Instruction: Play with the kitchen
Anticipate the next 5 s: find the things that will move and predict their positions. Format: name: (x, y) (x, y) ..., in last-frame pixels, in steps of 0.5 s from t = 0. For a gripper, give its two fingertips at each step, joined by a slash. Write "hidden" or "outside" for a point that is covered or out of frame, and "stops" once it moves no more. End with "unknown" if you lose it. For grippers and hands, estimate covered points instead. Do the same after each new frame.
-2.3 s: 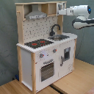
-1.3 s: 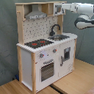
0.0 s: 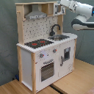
gripper: (58, 1)/(60, 3) (56, 1)/(59, 4) (55, 1)/(58, 4) (54, 0)/(57, 4) (53, 0)/(56, 4) (52, 0)/(55, 5) (51, 1)/(54, 6) (50, 0)/(54, 7) (51, 0)/(54, 7) (52, 0)/(55, 8) (53, 1)/(56, 9)

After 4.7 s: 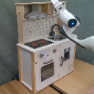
white toy microwave door: (58, 9) (58, 9) (58, 9) (58, 9) (58, 9) (58, 9) (58, 9) (58, 9) (58, 9) (59, 9) (60, 9)
gripper: (52, 1)/(55, 8) (54, 1)/(56, 10) (54, 2)/(56, 11) (53, 3)/(54, 11) (51, 3)/(52, 12) (50, 4)/(51, 12) (51, 5)/(52, 13) (51, 10)/(51, 10) (49, 10)/(49, 10) (54, 8)/(54, 8) (58, 8)/(58, 8)

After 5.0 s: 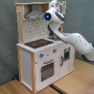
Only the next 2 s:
white toy microwave door: (60, 9) (62, 9) (63, 9) (64, 9) (65, 9)
gripper: (58, 8)/(58, 8) (61, 9)/(61, 9) (62, 10)/(62, 10) (63, 10)/(63, 10) (64, 11)/(64, 11)

